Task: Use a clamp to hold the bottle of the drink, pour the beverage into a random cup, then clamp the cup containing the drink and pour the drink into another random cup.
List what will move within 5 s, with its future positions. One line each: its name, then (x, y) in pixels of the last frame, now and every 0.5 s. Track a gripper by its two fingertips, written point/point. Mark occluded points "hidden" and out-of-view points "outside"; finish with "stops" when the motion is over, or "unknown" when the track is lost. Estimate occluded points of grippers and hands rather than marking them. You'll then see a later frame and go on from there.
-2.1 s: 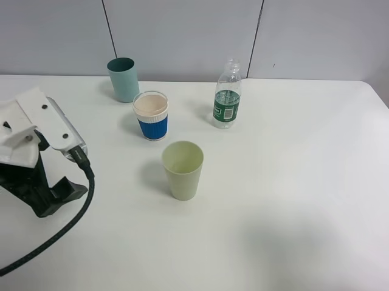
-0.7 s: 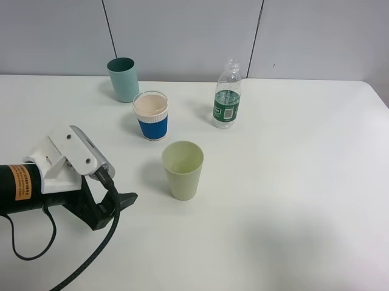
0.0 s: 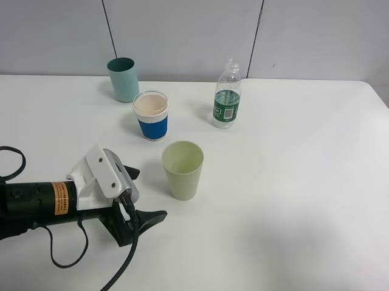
pale green cup: (183, 170) (183, 170) (183, 170) (184, 171) (183, 169) (167, 146) (115, 116) (73, 107) (65, 87) (61, 67) (60, 56)
black two-finger gripper: (167, 213)/(140, 171) (185, 202)/(160, 160) (201, 198)/(176, 155) (203, 189)/(183, 160) (201, 183)/(183, 160) (188, 156)/(164, 140) (137, 119)/(106, 114) (94, 104)/(62, 105) (83, 82)/(53, 84) (77, 63)/(49, 63) (77, 53)/(50, 50)

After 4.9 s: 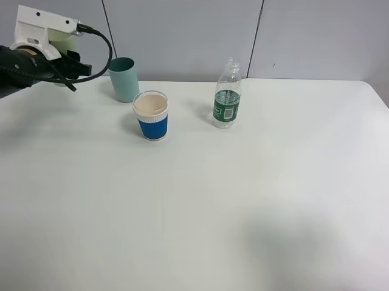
pale green cup: (60, 57) (61, 54) (66, 48) (71, 42) (73, 38) (73, 35) (74, 32) (73, 29) (73, 27) stops
black two-finger gripper: (77, 53)/(49, 51) (79, 53)/(52, 45) (83, 52)/(57, 35) (87, 50)/(63, 25) (87, 49)/(65, 20) (85, 47)/(65, 16) (83, 45)/(66, 13) (81, 42)/(67, 8) (80, 41)/(69, 6) (78, 40)/(70, 5) (76, 39)/(71, 4)

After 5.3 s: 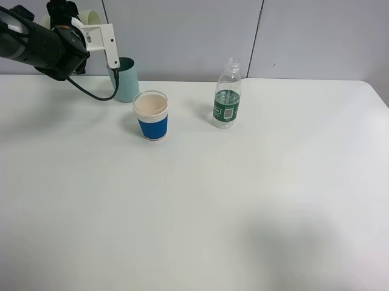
pale green cup: (72, 25) (73, 26) (80, 19) (82, 17) (84, 15) (79, 22) (71, 41) (68, 63) (81, 86) (101, 111) (125, 127)
black two-finger gripper: (75, 39)/(72, 4) (73, 39)/(74, 4) (78, 35)/(84, 2) (85, 32)/(81, 1) (92, 28)/(77, 0) (96, 37)/(70, 13) (94, 58)/(63, 37) (95, 75)/(61, 58) (108, 94)/(74, 79) (125, 120)/(96, 103) (148, 139)/(125, 119)

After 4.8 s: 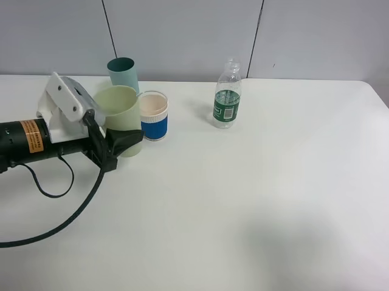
pale green cup: (120, 121) (131, 136) (137, 157) (138, 161) (137, 161) (137, 161) (137, 161) stops
black two-finger gripper: (144, 132)/(119, 113) (154, 149)/(133, 128) (156, 172)/(137, 149) (158, 175)/(139, 152) (159, 185)/(134, 145) (160, 177)/(134, 138) (153, 160)/(125, 129) (128, 149)/(91, 121) (91, 114)/(46, 92) (49, 67)/(0, 52) outside

